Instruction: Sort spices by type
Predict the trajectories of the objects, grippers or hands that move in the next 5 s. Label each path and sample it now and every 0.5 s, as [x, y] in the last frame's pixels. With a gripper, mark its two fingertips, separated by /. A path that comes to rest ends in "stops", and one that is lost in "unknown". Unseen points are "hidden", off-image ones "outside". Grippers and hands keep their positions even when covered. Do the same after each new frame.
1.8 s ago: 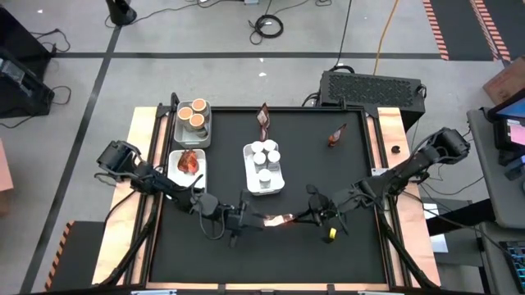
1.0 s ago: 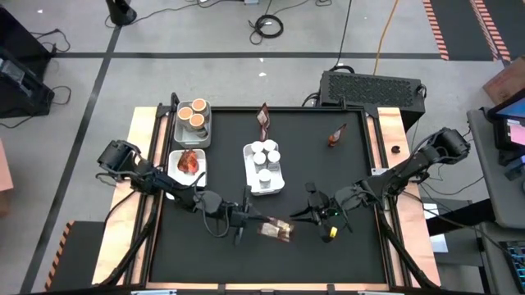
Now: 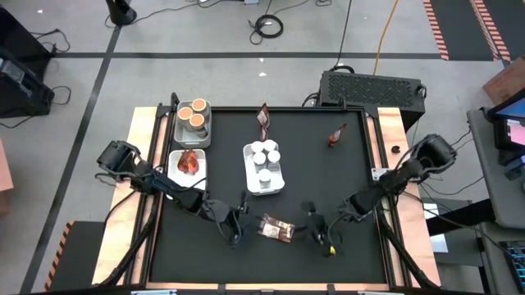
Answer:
red spice packet with white label: [276, 229] [276, 229] [276, 229] [276, 229] [278, 228] [279, 228] [277, 228] [275, 226] [271, 217] [233, 186] [194, 173]
left gripper: [259, 231]/[264, 218] [261, 234]/[267, 216] [261, 234]/[267, 216] [261, 234]/[267, 216] [262, 235]/[268, 216] [264, 236]/[269, 217] [265, 232]/[269, 217] [267, 225]/[269, 219] [263, 214]/[264, 212] [228, 187]/[228, 184] [194, 174]/[194, 171]
right gripper: [294, 231]/[293, 227] [283, 238]/[281, 227] [284, 240]/[283, 224] [284, 235]/[284, 226] [286, 230]/[285, 227] [287, 228]/[287, 226] [285, 226]/[285, 224] [283, 224]/[283, 222] [290, 224]/[288, 211] [295, 221]/[294, 202] [297, 219]/[295, 201]

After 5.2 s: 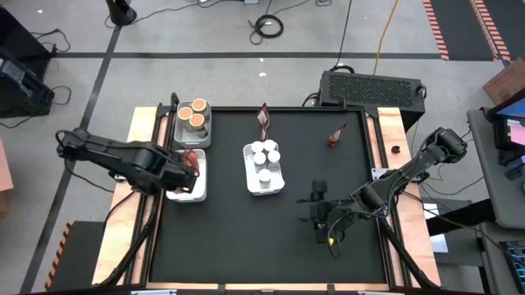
red spice packet with white label: [185, 175] [181, 178] [180, 181] [180, 182] [183, 183] [185, 184] [185, 184] [185, 184] [185, 182] [198, 177] [222, 171]
left gripper: [185, 175]/[185, 172] [182, 178]/[182, 175] [180, 179]/[182, 177] [179, 180]/[182, 178] [180, 182]/[185, 177] [180, 182]/[186, 176] [180, 182]/[186, 175] [180, 182]/[185, 176] [183, 179]/[185, 176] [197, 173]/[199, 171] [223, 167]/[223, 164]
right gripper: [297, 220]/[295, 202] [297, 221]/[295, 203] [297, 221]/[295, 203] [297, 221]/[295, 203] [297, 221]/[295, 203] [297, 221]/[295, 203] [297, 221]/[295, 203] [297, 221]/[295, 203] [297, 221]/[295, 203] [294, 223]/[292, 205] [282, 221]/[282, 205]

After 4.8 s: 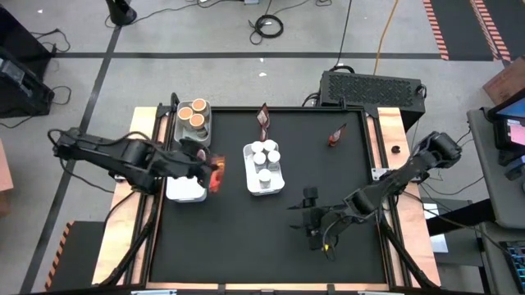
red spice packet with white label: [216, 173] [231, 167] [246, 161] [252, 159] [252, 158] [252, 157] [251, 156] [251, 154] stops
left gripper: [217, 169]/[217, 166] [232, 163]/[232, 161] [247, 158]/[246, 155] [252, 155]/[252, 153] [252, 155]/[251, 152] [252, 154]/[251, 152] [252, 153]/[251, 151] [252, 152]/[251, 150] [251, 150]/[250, 148] stops
right gripper: [289, 226]/[287, 208] [273, 213]/[274, 200] [257, 200]/[261, 192] [253, 191]/[258, 186] [258, 185]/[261, 181] [262, 179]/[265, 175] [258, 177]/[265, 172] [255, 176]/[264, 170] [257, 175]/[264, 170] stops

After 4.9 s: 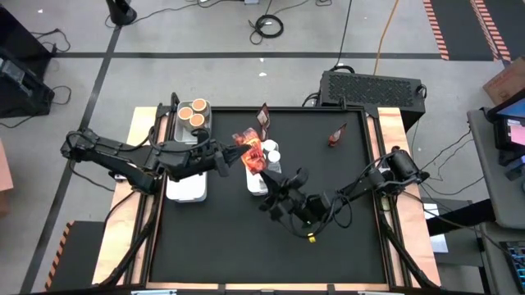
red spice packet with white label: [250, 151] [250, 149] [247, 145] [240, 140] [243, 167] [246, 187] [247, 186] [248, 181] [246, 175] [241, 176] [236, 182]
left gripper: [250, 147]/[249, 145] [250, 147]/[249, 145] [247, 145]/[246, 142] [240, 139]/[239, 137] [242, 167]/[241, 165] [244, 189]/[244, 186] [246, 187]/[246, 185] [247, 183]/[247, 181] [245, 178]/[245, 176] [242, 178]/[242, 177] [237, 184]/[237, 181]
right gripper: [260, 174]/[263, 170] [258, 169]/[263, 165] [258, 168]/[265, 163] [261, 174]/[268, 167] [269, 185]/[270, 173] [273, 194]/[269, 178] [264, 195]/[262, 181] [258, 191]/[258, 182] [255, 185]/[255, 180] stops

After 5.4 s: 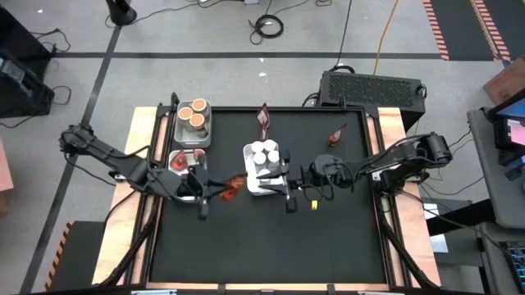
red spice packet with white label: [231, 187] [241, 186] [250, 184] [251, 184] [252, 184] [250, 187] [247, 190] stops
left gripper: [234, 188]/[234, 185] [242, 187]/[242, 185] [249, 187]/[249, 184] [251, 184]/[251, 182] [251, 183]/[251, 181] [249, 185]/[249, 183] [247, 188]/[247, 186] [248, 191]/[248, 189] stops
right gripper: [258, 186]/[256, 178] [258, 191]/[257, 177] [259, 195]/[258, 176] [258, 188]/[258, 178] [258, 182]/[258, 180] [258, 185]/[258, 183] [258, 193]/[259, 190] [263, 205]/[263, 203] [266, 216]/[267, 214] [266, 215]/[266, 212] [269, 219]/[264, 210]

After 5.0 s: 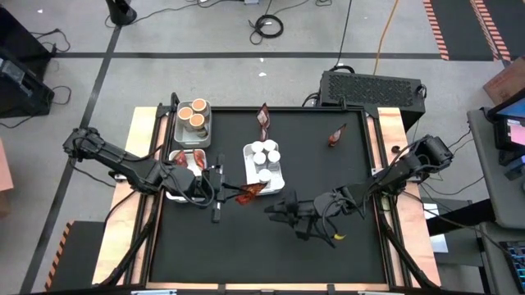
right gripper: [269, 219]/[264, 210] [294, 219]/[289, 207] [313, 219]/[306, 208] [317, 216]/[311, 207] [307, 221]/[304, 210] [295, 228]/[295, 215] [292, 229]/[287, 217] [310, 228]/[301, 220] [326, 228]/[316, 219] stops

